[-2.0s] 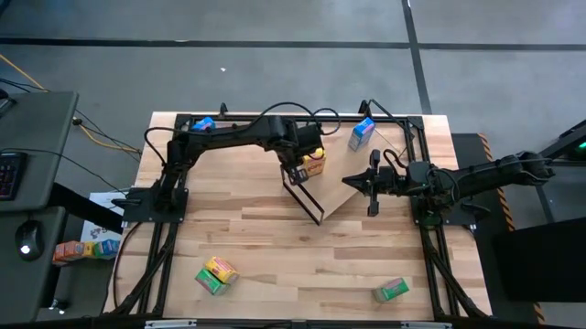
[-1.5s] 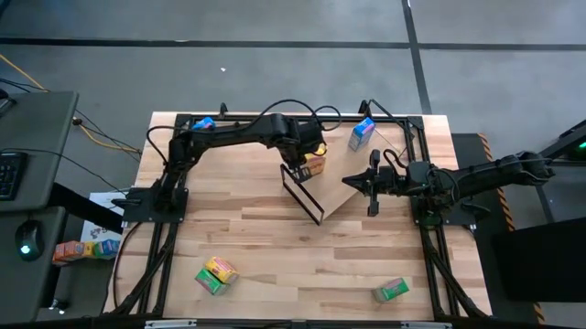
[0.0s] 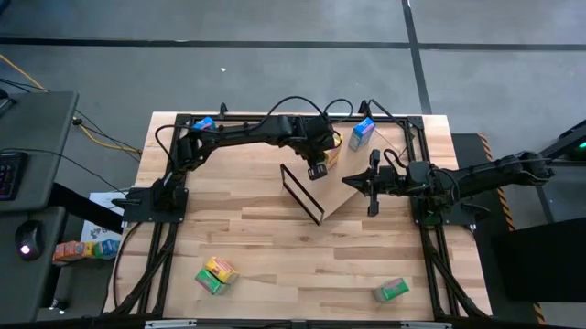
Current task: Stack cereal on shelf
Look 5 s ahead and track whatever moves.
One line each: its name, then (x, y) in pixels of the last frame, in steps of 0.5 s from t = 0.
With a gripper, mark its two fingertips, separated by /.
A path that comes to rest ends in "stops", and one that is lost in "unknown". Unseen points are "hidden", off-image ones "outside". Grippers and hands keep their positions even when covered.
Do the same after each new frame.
yellow cereal box: (330, 149) (334, 145) (339, 142) stops
blue cereal box: (206, 132) (206, 132) (206, 132) (206, 132) (206, 132) (206, 132) (206, 132) (206, 132) (207, 131) (208, 130) (231, 132)
robot's left gripper: (322, 159)/(322, 159) (326, 152)/(326, 152) (329, 146)/(329, 146) (320, 145)/(320, 145) (303, 149)/(303, 149) (247, 129)/(248, 130) (210, 121)/(221, 128) (200, 118)/(213, 126) (199, 120)/(211, 129) (205, 129)/(212, 134) (227, 108)/(232, 110)

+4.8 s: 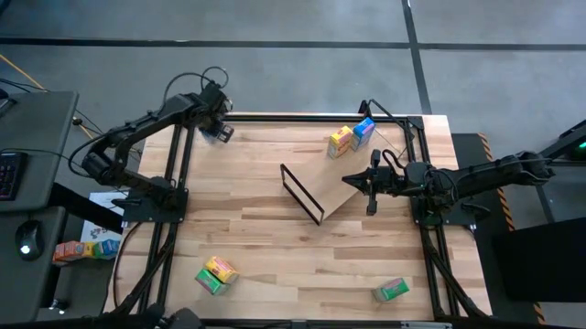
blue cereal box: (209, 129) (264, 137) (312, 146) (333, 160) (340, 170) (342, 174) stops
robot's left gripper: (212, 125)/(216, 128) (261, 110)/(265, 114) (313, 142)/(315, 147) (331, 160)/(332, 165) (338, 168)/(339, 174) (339, 168)/(340, 175) (343, 165)/(344, 176) (332, 141)/(335, 153) (303, 150)/(304, 151) (278, 156)/(278, 156) (276, 160)/(276, 160)
robot's right gripper: (342, 178)/(342, 178) (342, 178)/(342, 178) (345, 167)/(345, 167) (349, 160)/(349, 160) (354, 156)/(354, 156) (355, 156)/(355, 156) (355, 156)/(355, 156) (354, 157)/(354, 157) (349, 166)/(349, 166) (327, 179)/(327, 179) (320, 181)/(320, 181)

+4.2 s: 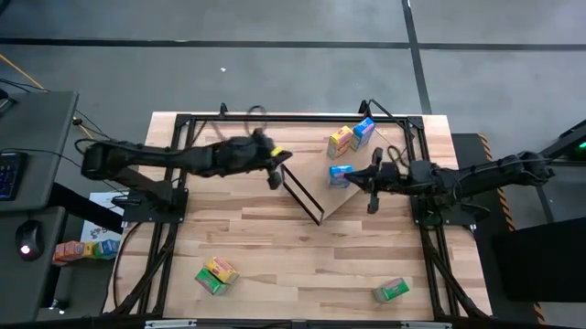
blue cereal box: (341, 176) (341, 176) (341, 176) (344, 174) (353, 166) (363, 162) (364, 163) (363, 164) (363, 168) (368, 179) (373, 191)
robot's left gripper: (291, 154)/(291, 155) (275, 159)/(275, 159) stops
robot's right gripper: (343, 175)/(343, 175) (319, 181)/(319, 181) (322, 179)/(322, 179) (325, 176)/(325, 176) (335, 175)/(335, 175) (346, 176)/(346, 176) (375, 169)/(375, 169) (364, 173)/(364, 173) (362, 165)/(362, 165) (356, 176)/(356, 176) (366, 211)/(366, 211)

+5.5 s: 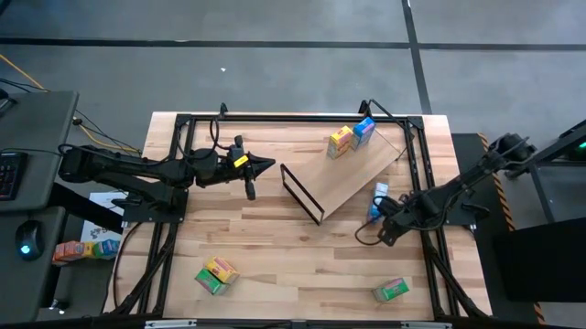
blue cereal box: (378, 202) (378, 202) (378, 202) hidden hidden hidden hidden (356, 181) (320, 177) (299, 187) (294, 234)
robot's left gripper: (276, 161)/(276, 161) (276, 161)/(276, 161) (276, 162)/(276, 162) (276, 162)/(276, 162) (276, 162)/(276, 162) (275, 163)/(275, 163) (275, 163)/(275, 163) (278, 173)/(278, 175) (283, 177)/(283, 189) (267, 170)/(268, 184) (265, 183)/(264, 196)
robot's right gripper: (383, 223)/(383, 223) (384, 213)/(384, 213) (380, 202)/(391, 199) (369, 201)/(387, 198) (369, 203)/(388, 200) (371, 206)/(386, 204) (379, 206)/(384, 203) (359, 186)/(364, 182) (324, 184)/(327, 177) (305, 195)/(307, 189) (300, 239)/(300, 233)

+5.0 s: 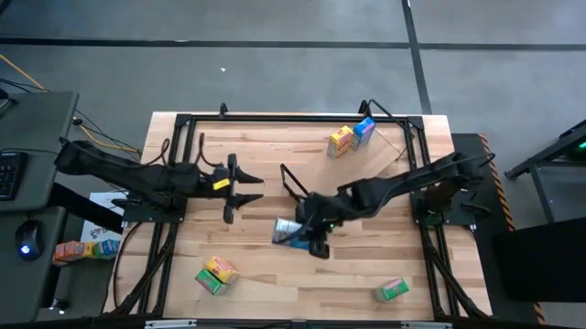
blue cereal box: (294, 234) (303, 259) (298, 259) (298, 256) (297, 255) (294, 250) (292, 247) (292, 246) (289, 242) (271, 227) (264, 208)
robot's left gripper: (265, 183)/(264, 196) (276, 224)/(274, 235) (286, 237)/(284, 247) (286, 240)/(282, 251) (286, 241)/(281, 254) (287, 238)/(280, 257) (285, 234)/(280, 253) (286, 234)/(283, 247) (283, 235)/(281, 244) (257, 219)/(256, 228) (253, 204)/(251, 215)
robot's right gripper: (300, 239)/(300, 233) (310, 261)/(309, 255) (302, 263)/(302, 257) (305, 259)/(304, 253) (304, 258)/(304, 252) (302, 256)/(302, 250) (297, 252)/(297, 246) (298, 252)/(298, 245) (302, 253)/(302, 242) (309, 249)/(309, 237) (285, 242)/(285, 228)

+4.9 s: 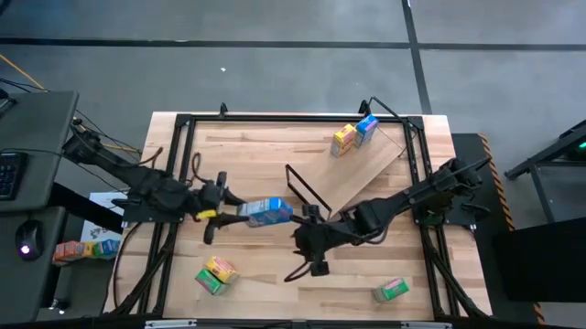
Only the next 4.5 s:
blue cereal box: (266, 212) (258, 194) (237, 178) (263, 167) (273, 171) (284, 175) (287, 178) (287, 178) (315, 167) (350, 154)
robot's left gripper: (251, 207)/(250, 217) (244, 190)/(243, 202) (231, 179)/(231, 190) (252, 170)/(252, 180) (256, 172)/(257, 182) (273, 176)/(273, 186) (274, 177)/(274, 187) (274, 176)/(274, 187) (268, 170)/(269, 187) (264, 172)/(264, 191)
robot's right gripper: (292, 250)/(291, 236) (283, 216)/(285, 203) (282, 204)/(284, 190) (286, 192)/(289, 175) (287, 185)/(289, 166) (288, 191)/(287, 172) (289, 189)/(288, 172) (289, 184)/(289, 175) (302, 170)/(303, 161) (344, 159)/(348, 153)

